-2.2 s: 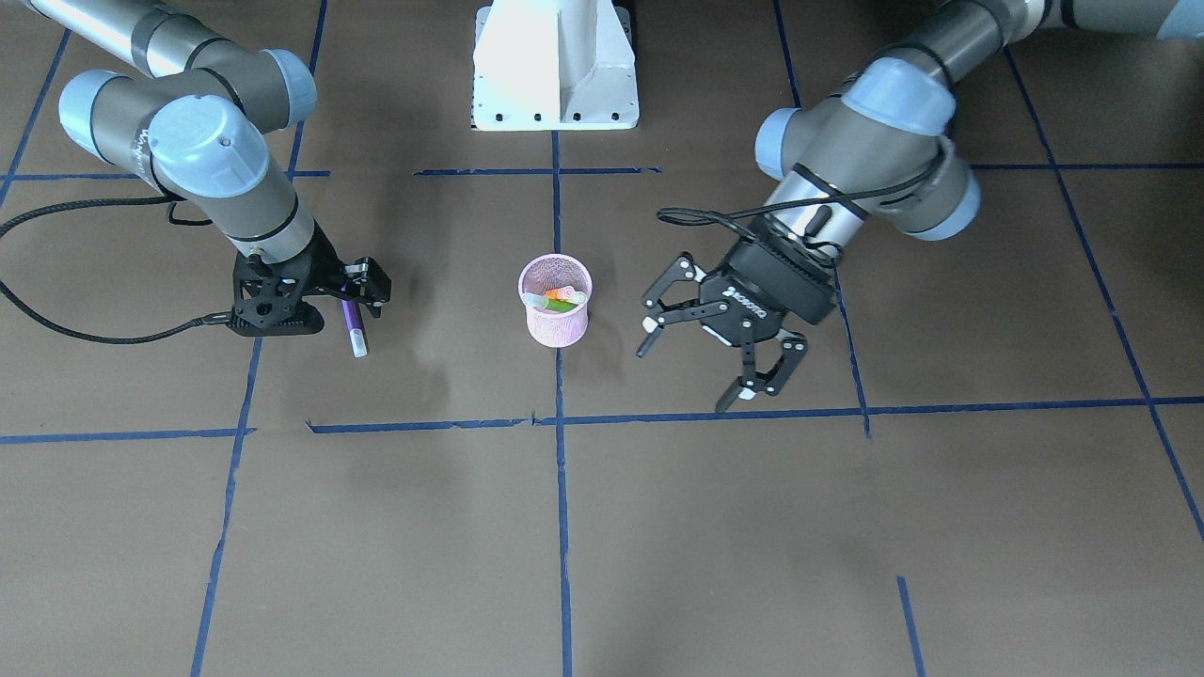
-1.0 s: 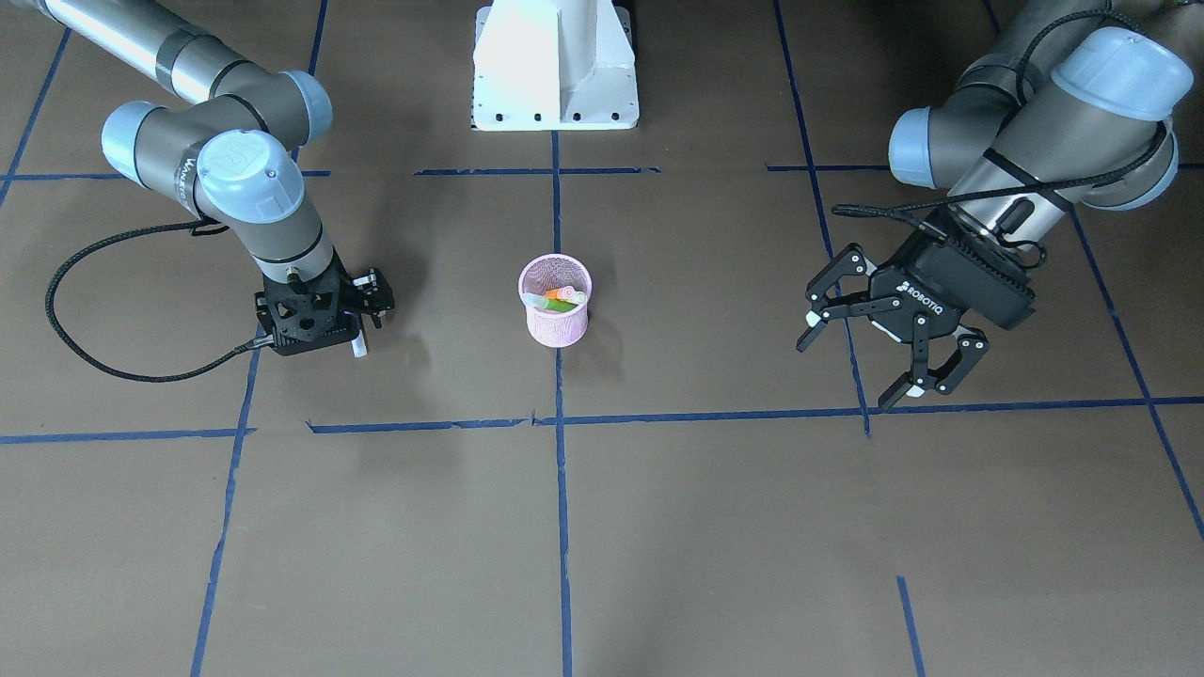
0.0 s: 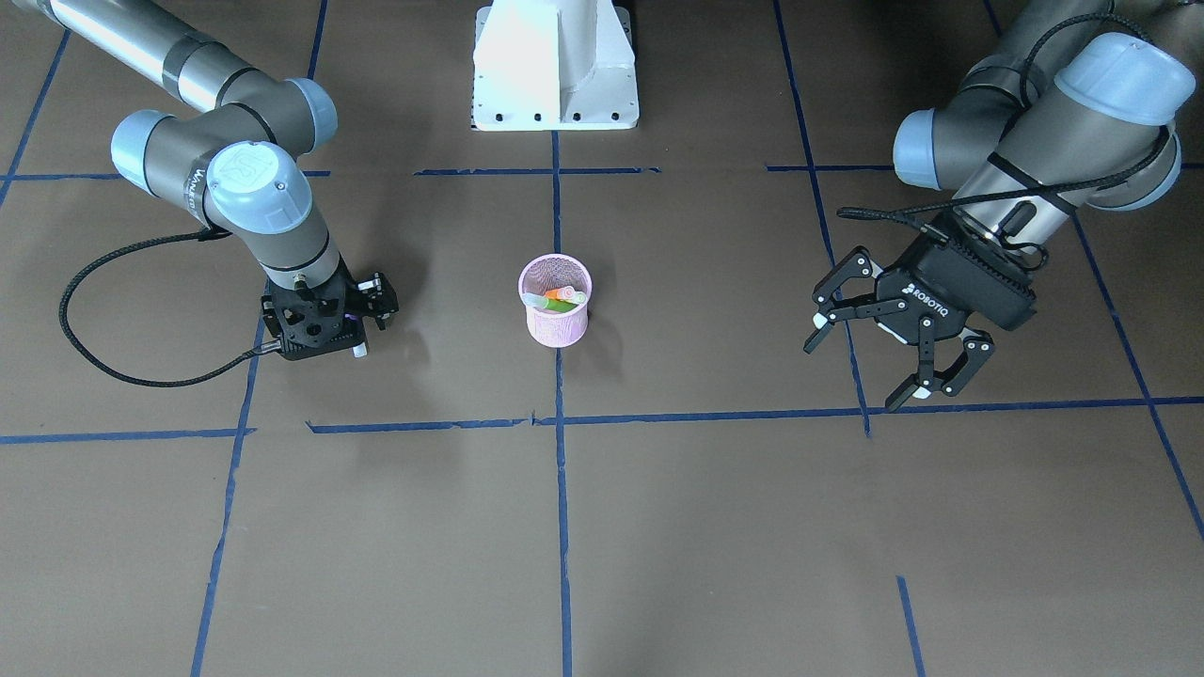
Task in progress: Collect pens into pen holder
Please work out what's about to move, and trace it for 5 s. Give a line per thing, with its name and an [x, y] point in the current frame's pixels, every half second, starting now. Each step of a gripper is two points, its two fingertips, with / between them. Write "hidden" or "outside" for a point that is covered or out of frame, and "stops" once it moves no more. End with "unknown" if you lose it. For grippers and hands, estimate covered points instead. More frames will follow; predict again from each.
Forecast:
purple pen: [354, 325] [354, 325] [352, 325] [368, 323] [412, 291] [469, 254] [512, 254] [535, 262] [543, 283] [552, 303] [553, 305]
robot's left gripper: [884, 404]/[810, 350] [885, 403]/[811, 350] [885, 404]/[811, 350] [887, 406]/[813, 353] [890, 409]/[817, 357] [897, 411]/[824, 362] [905, 417]/[834, 371] stops
robot's right gripper: [382, 327]/[316, 342] [379, 330]/[329, 342] [363, 335]/[351, 338] [380, 333]/[367, 337] [422, 312]/[408, 317] [503, 261]/[489, 268] [545, 265]/[531, 271] [549, 283]/[535, 288] [554, 289]/[541, 294] [578, 278]/[538, 294] [602, 242]/[533, 277]

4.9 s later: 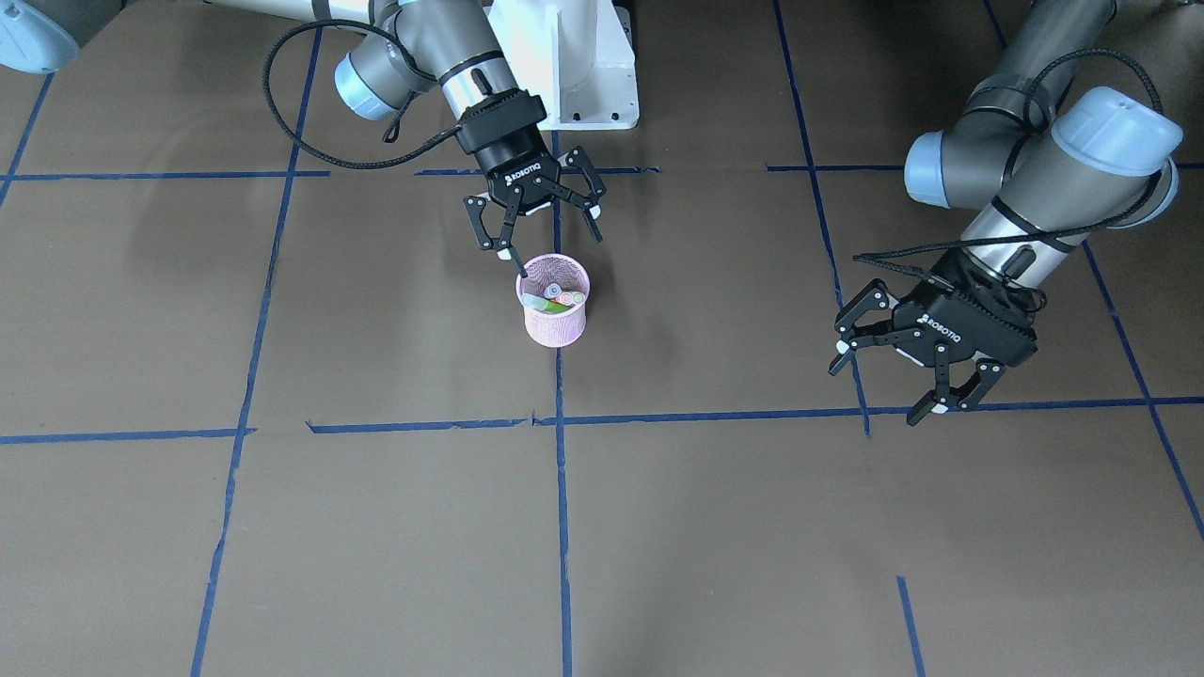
robot's left gripper: [905, 417]/[834, 372] [942, 419]/[869, 371] [1058, 424]/[977, 385] outside/[1160, 378] outside outside outside outside outside outside outside
robot's right gripper: [600, 245]/[531, 279] [573, 253]/[500, 291] [440, 300]/[357, 326] [211, 319]/[118, 335] outside outside outside outside outside outside outside

